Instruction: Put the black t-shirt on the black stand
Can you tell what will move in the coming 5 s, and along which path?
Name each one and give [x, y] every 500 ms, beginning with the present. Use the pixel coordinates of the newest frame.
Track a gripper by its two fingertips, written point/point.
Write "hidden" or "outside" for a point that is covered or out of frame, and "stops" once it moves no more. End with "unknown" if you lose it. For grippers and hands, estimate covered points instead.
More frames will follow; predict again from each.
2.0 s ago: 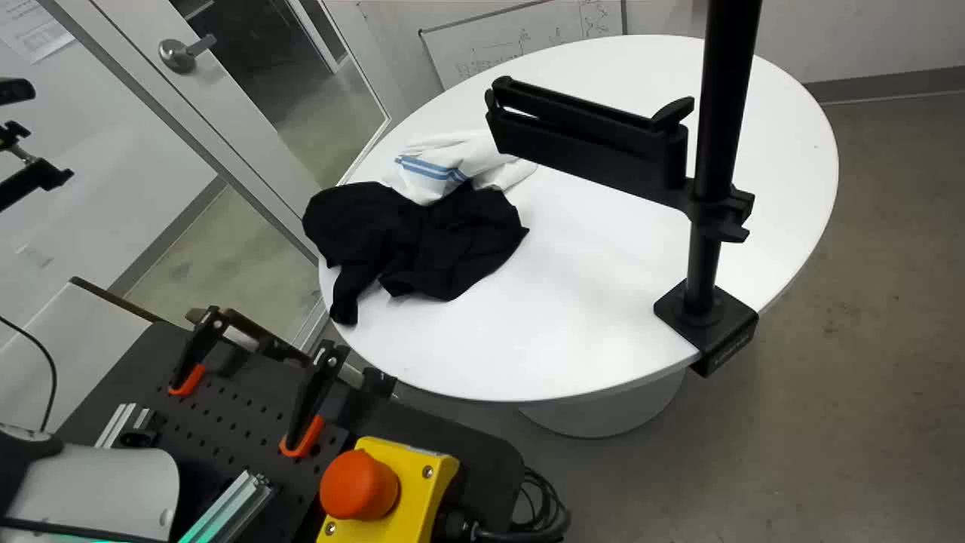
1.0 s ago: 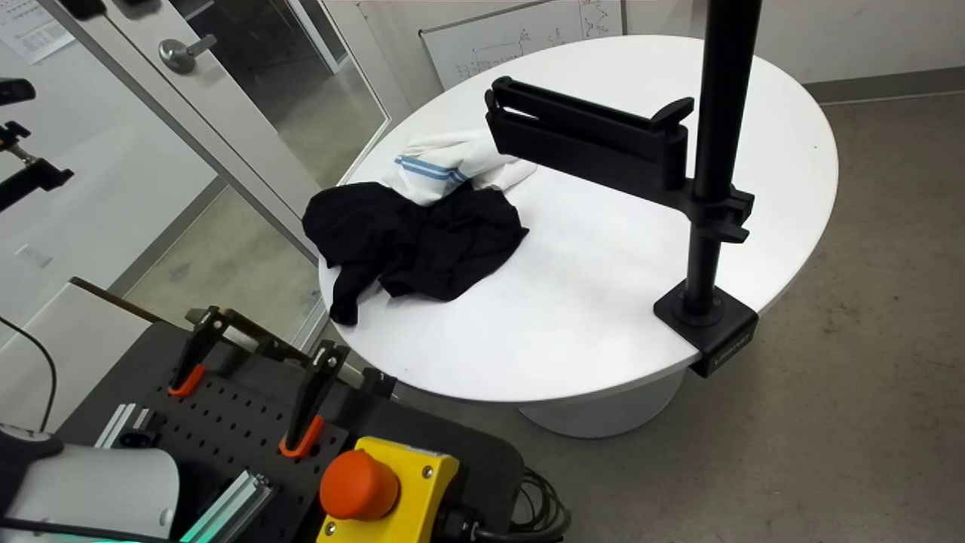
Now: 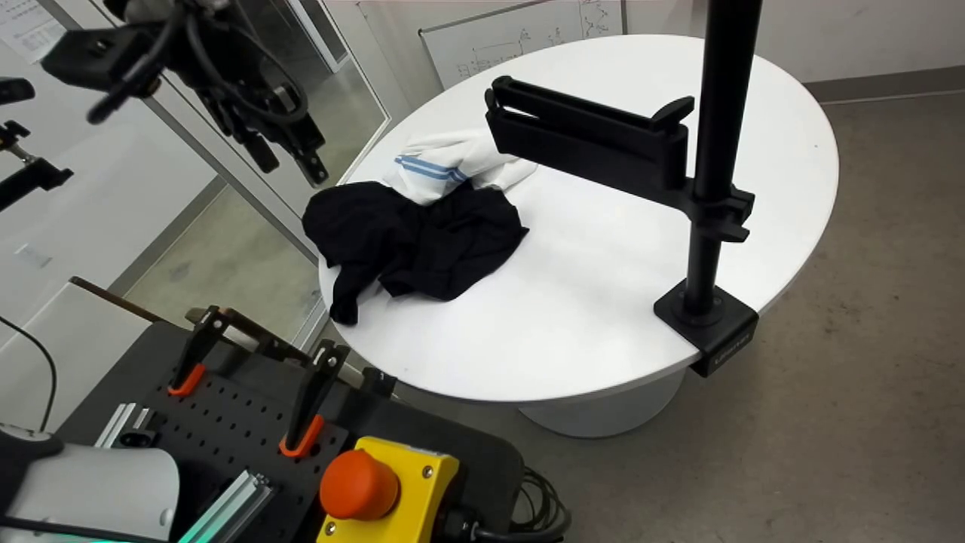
black t-shirt: [412, 241] [412, 241] [412, 241] [412, 241] [412, 241] [412, 241] [413, 241] [403, 241] [357, 235] [272, 192] [234, 166]
white towel with blue stripes: [457, 166] [457, 166] [457, 166] [457, 166] [457, 166] [457, 166] [457, 166] [457, 166] [457, 166] [459, 171] [464, 184]
gripper: [323, 183]/[277, 170] [366, 206]/[325, 193] [395, 209]/[356, 198] [411, 220]/[374, 209] [414, 234]/[389, 226] [403, 233]/[399, 232] [380, 211]/[379, 211] [327, 192]/[326, 191] [252, 145]/[251, 144] [126, 22]/[124, 22] outside

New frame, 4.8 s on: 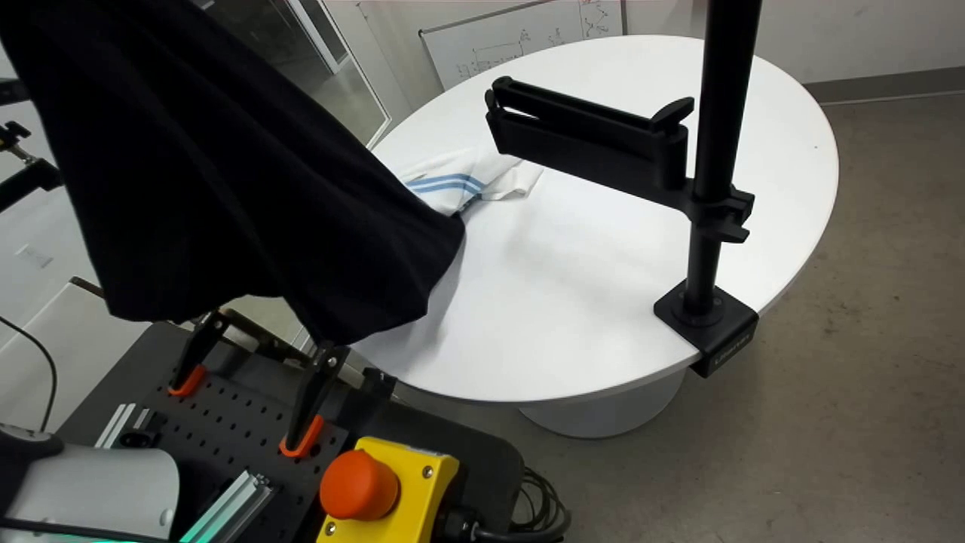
black t-shirt: [229, 175] [241, 152] [293, 153] [348, 155] [403, 149] [494, 136] [507, 133] [520, 137] [529, 139] [545, 147] [553, 152]
white towel with blue stripes: [463, 181] [466, 189] hidden hidden hidden [455, 201] stops

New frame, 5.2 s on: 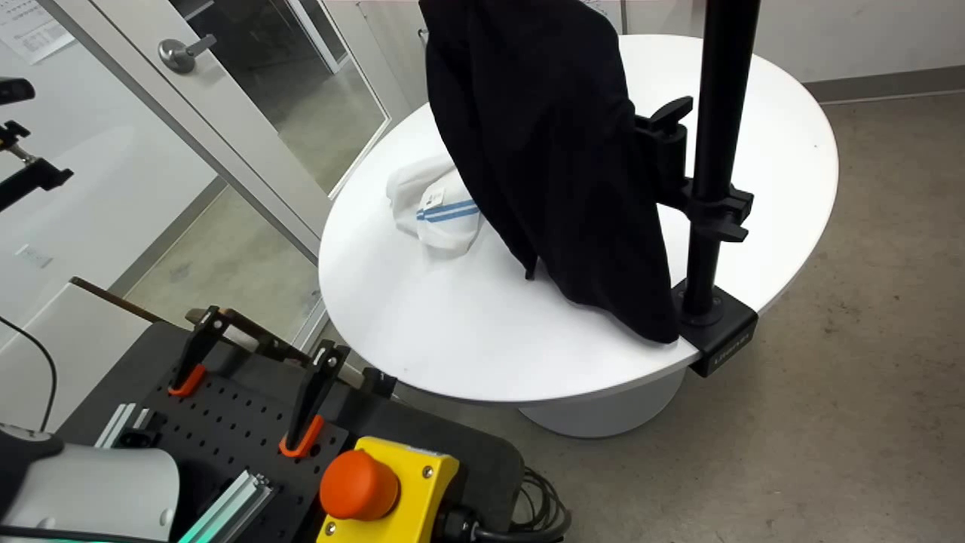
black t-shirt: [553, 152] [553, 152] [553, 152] [553, 152] [553, 153] [552, 155] [553, 157] [565, 155] [577, 165] [584, 181] [584, 193]
gripper: outside outside outside [450, 10]/outside [452, 13]/[445, 9] outside outside outside outside outside outside

